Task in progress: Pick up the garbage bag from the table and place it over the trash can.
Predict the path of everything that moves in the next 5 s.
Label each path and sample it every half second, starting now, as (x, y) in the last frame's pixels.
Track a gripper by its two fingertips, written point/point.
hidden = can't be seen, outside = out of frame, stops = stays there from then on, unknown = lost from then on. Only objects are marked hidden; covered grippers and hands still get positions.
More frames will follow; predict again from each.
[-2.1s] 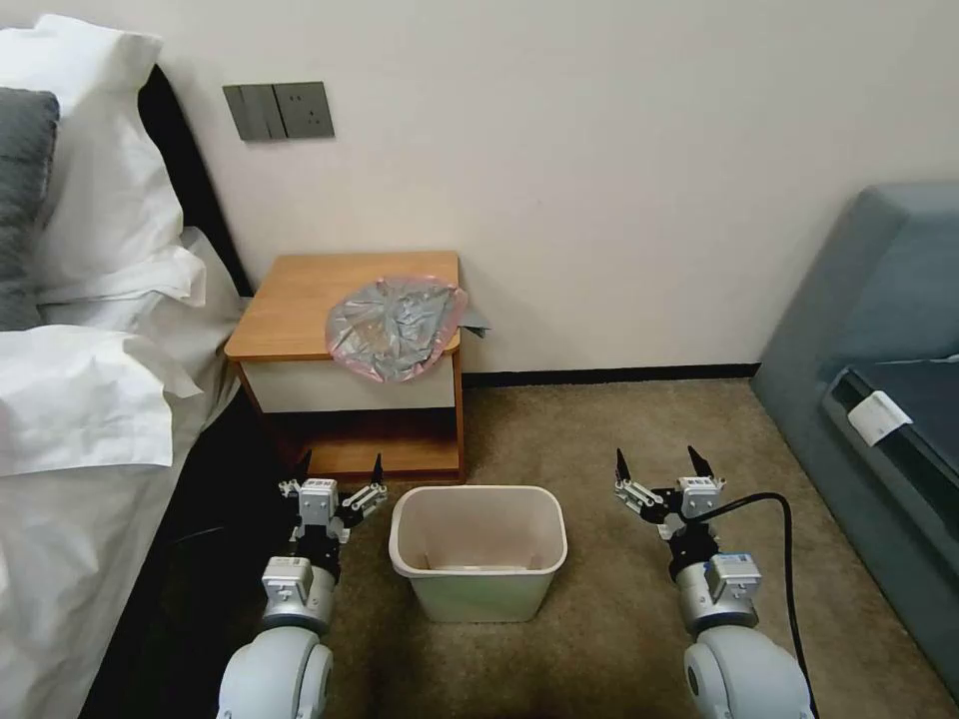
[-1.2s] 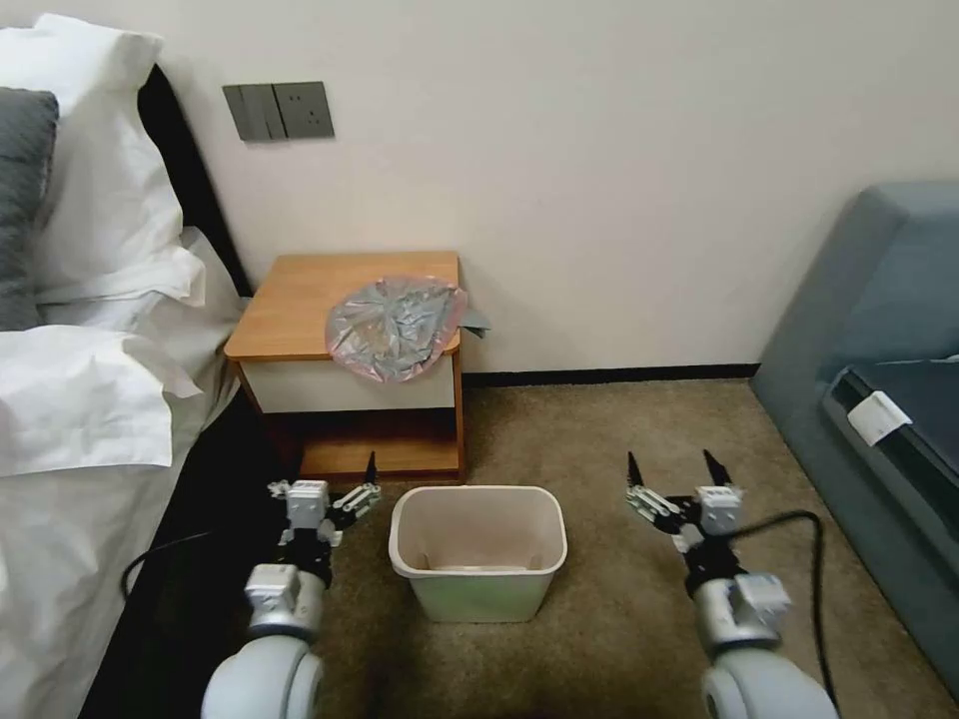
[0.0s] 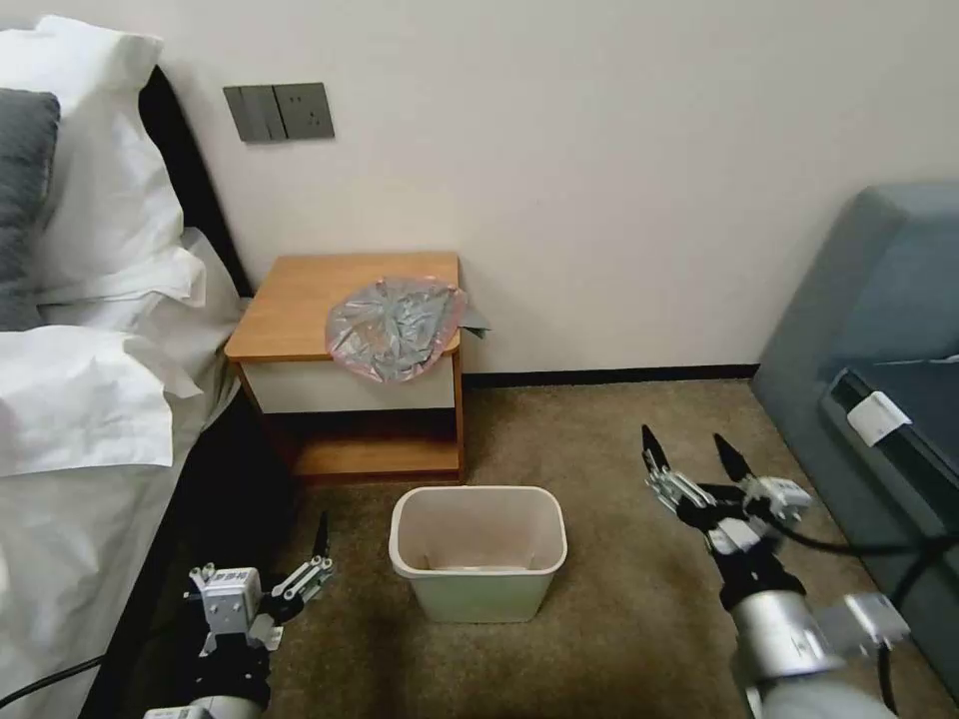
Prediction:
gray garbage bag with pink rim: (397, 328) (397, 328) (397, 328) (397, 328) (395, 337) (391, 359) (387, 382) (418, 485) (401, 536) (396, 549) (394, 547)
robot's left gripper: (236, 521)/(324, 514) (240, 477)/(328, 472) (230, 469)/(321, 466) (234, 472)/(325, 471) (235, 472)/(326, 470) (240, 470)/(330, 470) (240, 461)/(330, 462) (248, 462)/(335, 464) (246, 463)/(333, 464) (250, 466)/(335, 466) (255, 470)/(338, 469)
robot's right gripper: (705, 438)/(639, 428) (592, 381)/(573, 345) (520, 373)/(520, 329) (485, 352)/(487, 309) (475, 340)/(474, 317) (475, 323)/(475, 323) (478, 362)/(478, 362) (487, 438)/(487, 437) (482, 496)/(482, 496) (500, 516)/(489, 509) (551, 506)/(513, 483)

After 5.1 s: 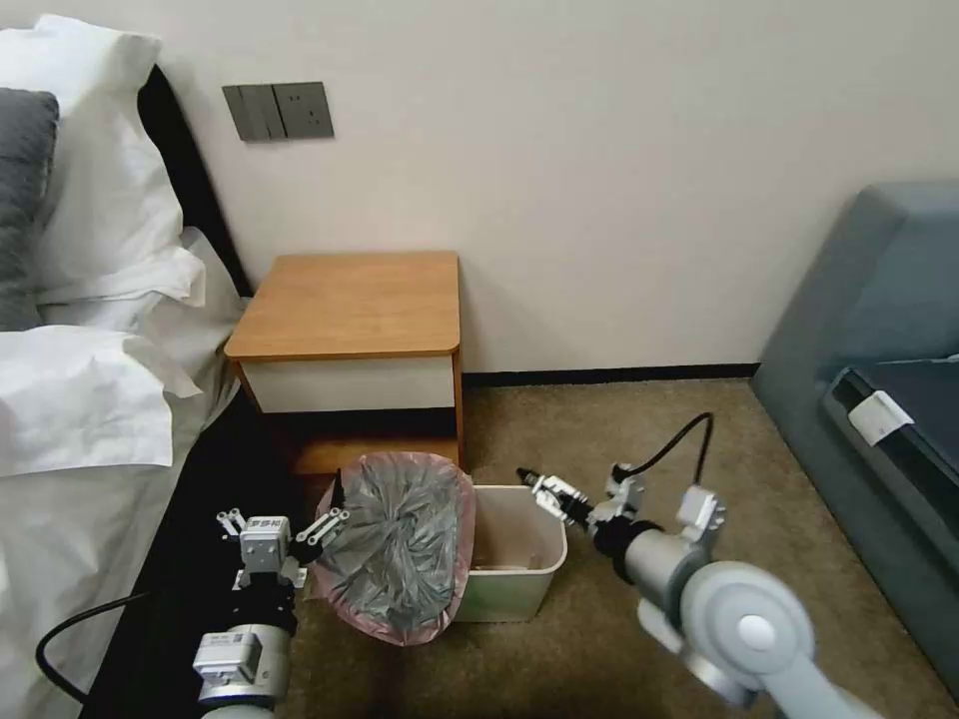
gray garbage bag with pink rim: (394, 547) (394, 547) (402, 545) (410, 543) (426, 542) (438, 541) (448, 539) (447, 537) (443, 533) (448, 520) (451, 520)
pale green trash can: (478, 551) (478, 551) (478, 551) (478, 551) (478, 551) (478, 551) (478, 551) (478, 551) (480, 543) (488, 521) (493, 527)
robot's left gripper: (258, 471)/(340, 471) (321, 501)/(389, 499) (328, 507)/(373, 502) (341, 507)/(385, 502) (362, 507)/(404, 504) (378, 509)/(418, 508) (387, 519)/(423, 516) (393, 522)/(416, 519) (394, 515)/(401, 514) (399, 480)/(406, 481) (400, 477)/(406, 478)
robot's right gripper: (563, 498)/(523, 471) (609, 479)/(567, 448) (614, 494)/(571, 461) (620, 502)/(577, 468) (628, 509)/(585, 474) (629, 514)/(586, 478) (635, 522)/(591, 486) (636, 528)/(592, 492) (636, 508)/(591, 475) (580, 441)/(536, 449) (534, 448)/(499, 459)

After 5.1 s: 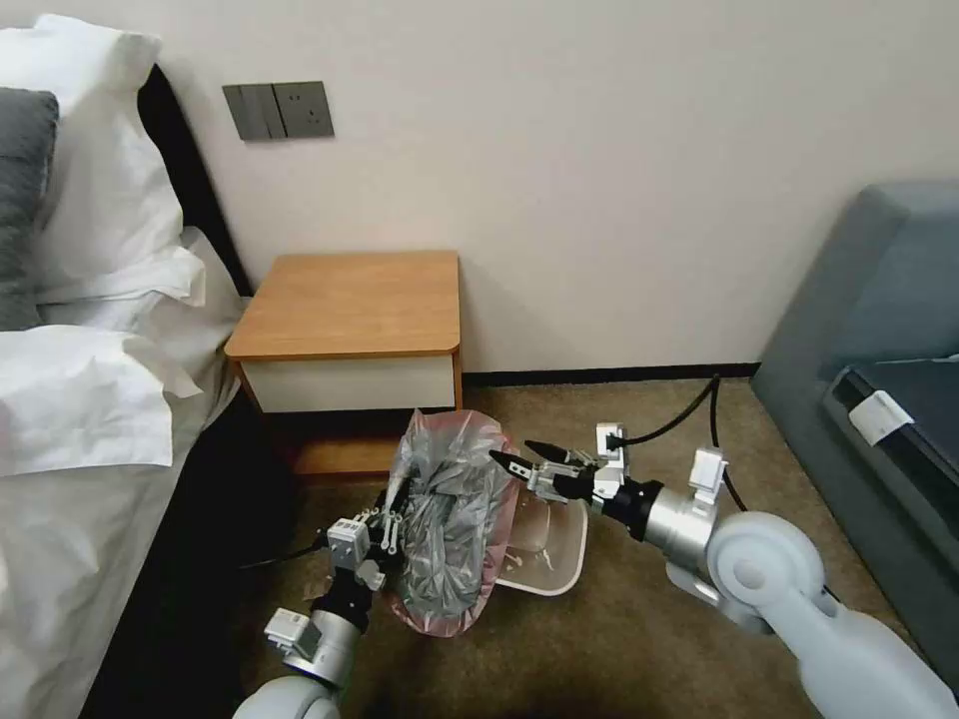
gray garbage bag with pink rim: (451, 520) (451, 517) (452, 512) (458, 499) (465, 485) (472, 470) (469, 466) (466, 462) (464, 460) stops
pale green trash can: (494, 529) (493, 529) (492, 523) (493, 521) (495, 520) (498, 520) (492, 513) (487, 506) (484, 502) stops
robot's left gripper: (401, 476)/(407, 477) (402, 472)/(408, 473) (400, 471)/(406, 472) (397, 473)/(403, 474) (399, 477)/(405, 477) (402, 477)/(408, 478) (392, 471)/(398, 471) (389, 468)/(395, 468) stops
robot's right gripper: (529, 446)/(495, 455) (508, 451)/(485, 456) (492, 450)/(488, 451) (515, 419)/(514, 419) (525, 388)/(524, 388) (532, 376)/(532, 376) (559, 406)/(540, 408) (555, 428)/(523, 425) (529, 431)/(518, 430) (527, 427)/(527, 427) (556, 406)/(556, 406)

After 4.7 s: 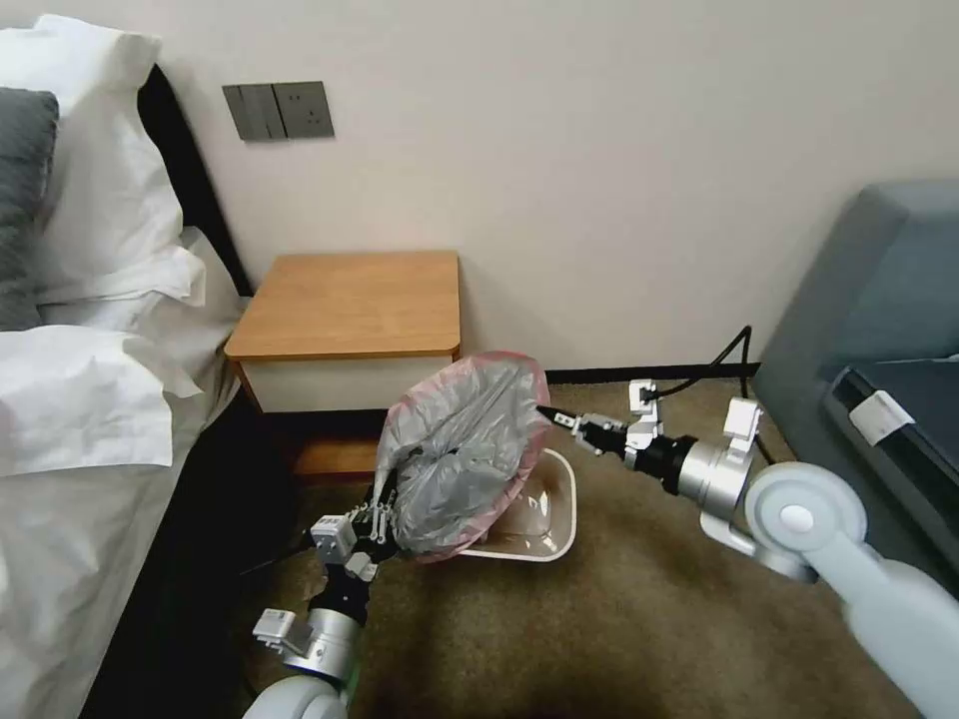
gray garbage bag with pink rim: (462, 455) (460, 454) (461, 450) (462, 447) (466, 444) (470, 443) (470, 439) (471, 435) (474, 440) (476, 444) (479, 455)
pale green trash can: (482, 500) (479, 496) (482, 492) (484, 489) (488, 487) (493, 488) (491, 485) (487, 482) (485, 481) stops
robot's right gripper: (540, 411)/(539, 411) (547, 413)/(546, 413) (569, 415)/(550, 411) (565, 413)/(535, 408) (548, 413)/(522, 407) (536, 411)/(526, 408) (528, 408)/(528, 408) (559, 381)/(558, 381) (562, 409)/(561, 409) (558, 402)/(557, 402) (574, 449)/(574, 449)

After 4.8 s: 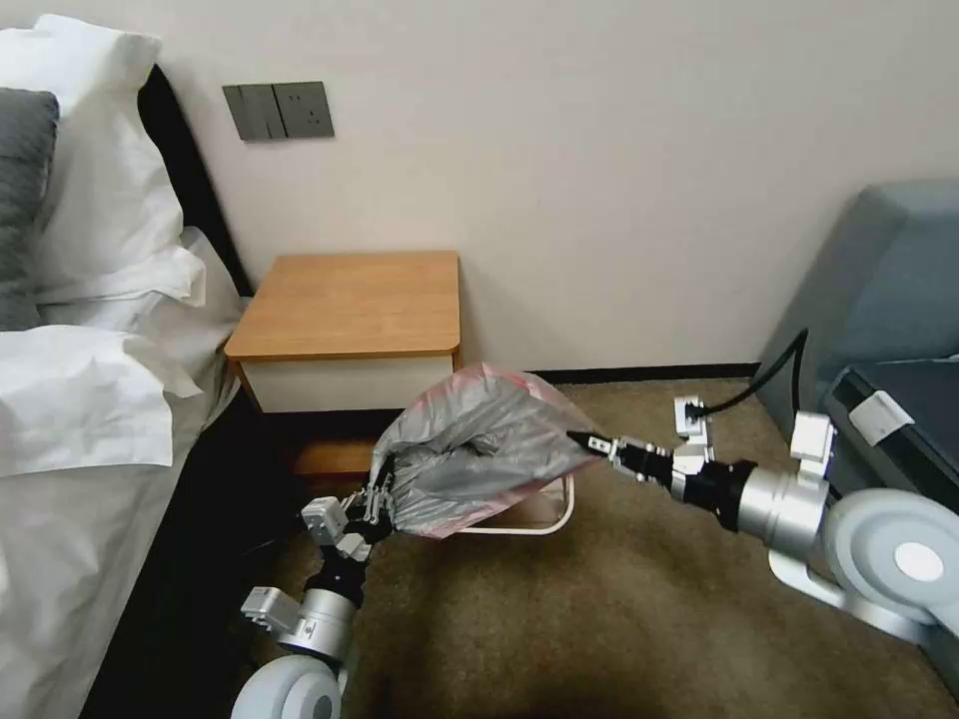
gray garbage bag with pink rim: (479, 451) (478, 461) (474, 460) (476, 467) (479, 470) (482, 462) (484, 448) (479, 450) (477, 458) (475, 461) (479, 453)
pale green trash can: (481, 476) (479, 473) (470, 461) (469, 462) (472, 463) (477, 461) (483, 458) (478, 452) stops
robot's left gripper: (385, 456)/(391, 455) (385, 454)/(390, 453) (377, 448)/(382, 447) (377, 449)/(382, 447) (379, 446)/(384, 445) (382, 444)/(387, 443) stops
robot's right gripper: (572, 433)/(572, 433) (572, 480)/(572, 480) (573, 472)/(573, 472) (579, 478)/(578, 478) (584, 491)/(584, 491) (568, 465)/(567, 465) (571, 430)/(571, 430) (576, 454)/(576, 454) (571, 475)/(571, 475) (567, 480)/(567, 480) (586, 459)/(586, 459)

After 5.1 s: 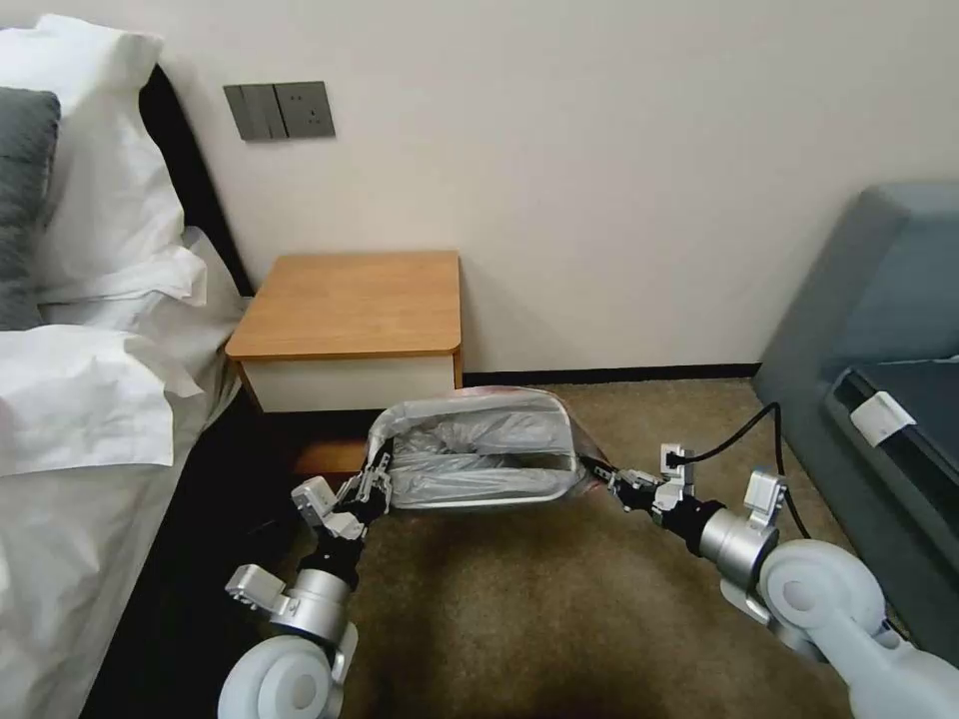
gray garbage bag with pink rim: (479, 451) (482, 458) (480, 462) (478, 460) (485, 469) (493, 481) (494, 478) (496, 476) (499, 478) (491, 483) (473, 529)
pale green trash can: (478, 449) (482, 452) (480, 454) (475, 453) (481, 466) (491, 483) (494, 481) (496, 478) (498, 479) (490, 488) (473, 534)
robot's left gripper: (384, 438)/(388, 436) (389, 442)/(393, 440) (387, 443)/(391, 441) (382, 445)/(386, 443) (392, 455)/(396, 454) (404, 448)/(410, 448) (406, 444)/(412, 444) (409, 439)/(415, 439) (410, 440)/(416, 440) (401, 449)/(406, 449) (389, 509)/(394, 508)
robot's right gripper: (586, 459)/(586, 459) (573, 464)/(573, 464) (590, 468)/(579, 471) (620, 456)/(585, 476) (629, 384)/(583, 428) (495, 439)/(485, 466) (467, 476)/(466, 476) (464, 472)/(464, 472) (472, 467)/(472, 467) (472, 462)/(472, 462) (565, 391)/(555, 401)

